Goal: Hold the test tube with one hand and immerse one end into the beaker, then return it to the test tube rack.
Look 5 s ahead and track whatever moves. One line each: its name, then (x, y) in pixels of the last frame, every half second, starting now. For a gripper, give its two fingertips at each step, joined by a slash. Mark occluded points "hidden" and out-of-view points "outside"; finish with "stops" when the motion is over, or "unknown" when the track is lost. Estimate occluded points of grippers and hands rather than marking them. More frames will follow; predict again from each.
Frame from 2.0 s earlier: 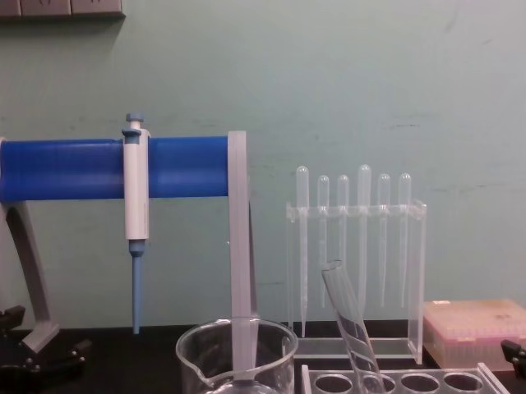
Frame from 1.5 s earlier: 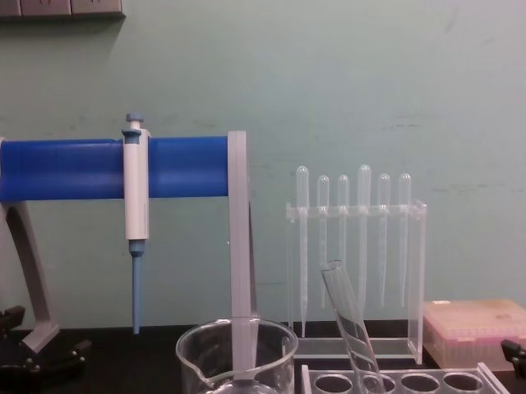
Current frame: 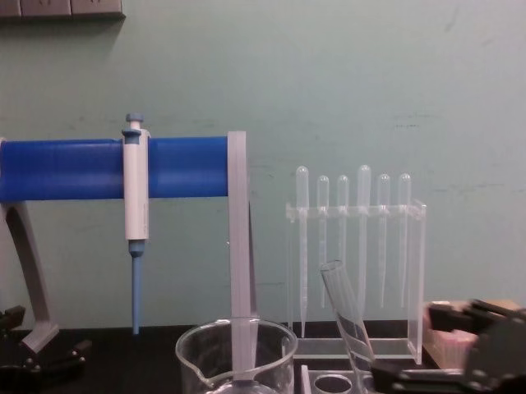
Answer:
glass test tube: (358, 340) (358, 340) (361, 328) (368, 299) (375, 272) (381, 256) (386, 239) (389, 231) stops
right gripper: (375, 376)/(432, 316) (330, 358)/(377, 306) (310, 323)/(348, 283) (326, 262)/(355, 238) (341, 210)/(363, 200) (349, 193)/(372, 184) (357, 175)/(381, 169) (361, 167)/(385, 162) stops

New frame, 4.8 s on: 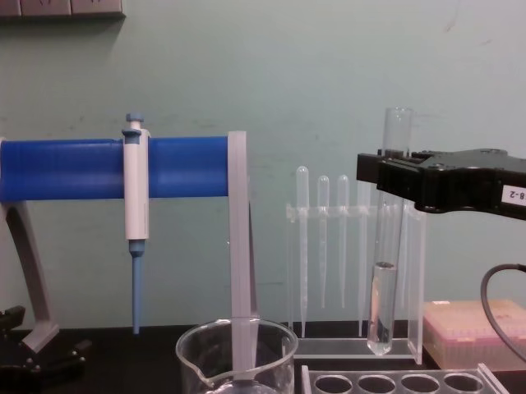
glass test tube: (389, 231) (389, 231) (389, 231) (389, 231) (380, 220) (317, 231) (241, 248) (236, 323) (241, 327) stops
right gripper: (361, 167)/(385, 161) (361, 167)/(385, 161) (361, 167)/(385, 161) (361, 167)/(385, 161) (351, 156)/(375, 150) (287, 167)/(311, 160) (210, 183)/(235, 175) (205, 278)/(229, 267) (211, 284)/(236, 273) stops

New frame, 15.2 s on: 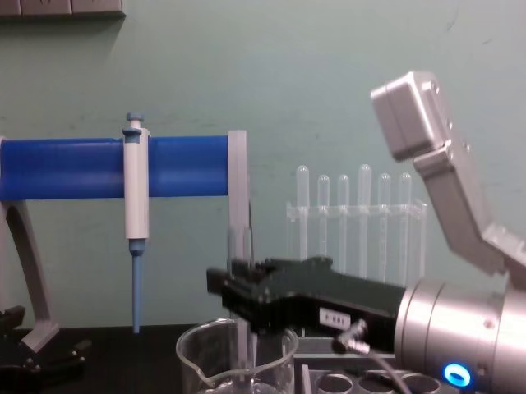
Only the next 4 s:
glass test tube: (241, 323) (270, 216) (325, 173) (359, 240) (386, 299) (381, 327) (371, 338) (359, 336) (359, 336)
right gripper: (210, 280)/(235, 269) (239, 153)/(263, 146) (294, 110)/(319, 104) (329, 181)/(353, 172) (356, 246)/(380, 236) (349, 289)/(374, 275) (352, 326)/(384, 302) (414, 365)/(473, 315) outside

